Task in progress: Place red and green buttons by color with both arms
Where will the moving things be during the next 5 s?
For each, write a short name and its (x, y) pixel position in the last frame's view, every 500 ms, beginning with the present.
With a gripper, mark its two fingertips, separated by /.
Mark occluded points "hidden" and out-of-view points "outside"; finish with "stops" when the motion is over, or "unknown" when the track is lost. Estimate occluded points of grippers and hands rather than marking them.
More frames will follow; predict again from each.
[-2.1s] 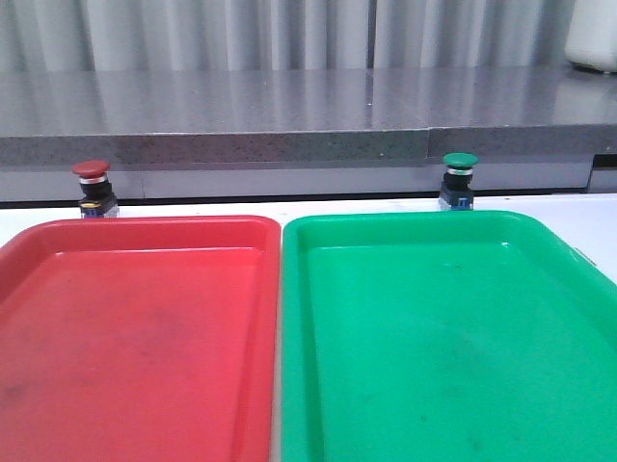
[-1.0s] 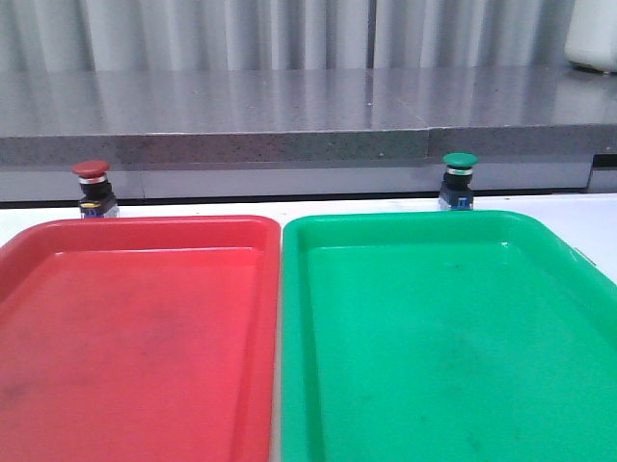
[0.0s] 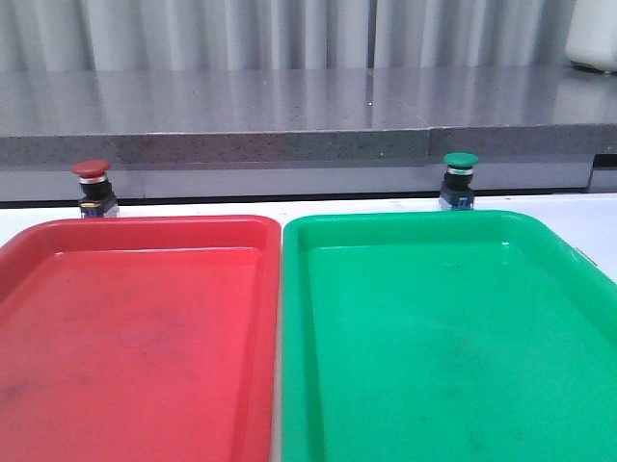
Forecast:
red push button: (94, 191) (94, 191) (94, 191) (94, 191) (94, 191) (94, 199) (94, 237) (93, 276) (91, 292) (91, 297) (91, 297)
robot's left gripper: outside outside outside outside/(13, 2) (45, 112)/(114, 110) (85, 158)/(125, 159) (64, 97)/(94, 98) (100, 218)/(135, 220) (92, 241)/(140, 246) (76, 54)/(126, 58) outside

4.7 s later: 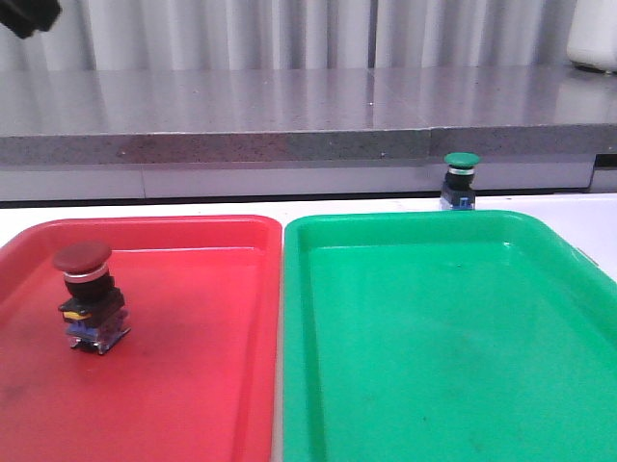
green push button: (458, 183) (458, 183) (458, 183) (458, 183) (458, 183) (460, 187) (462, 191) (464, 195) (458, 260) (455, 291) (455, 291)
robot's right gripper: outside outside outside outside (430, 148)/(482, 148) (435, 178)/(465, 178) (446, 105)/(478, 106) (430, 164)/(470, 163) (415, 278)/(454, 272) (400, 230)/(466, 226) (535, 32)/(535, 32)

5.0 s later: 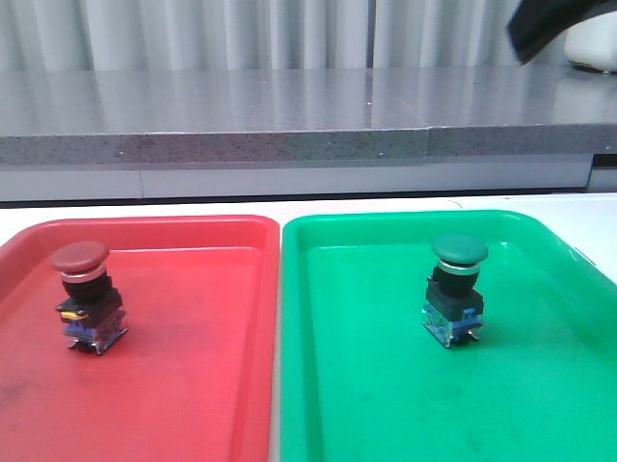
robot's right gripper: (518, 40)/(520, 40) outside outside stops

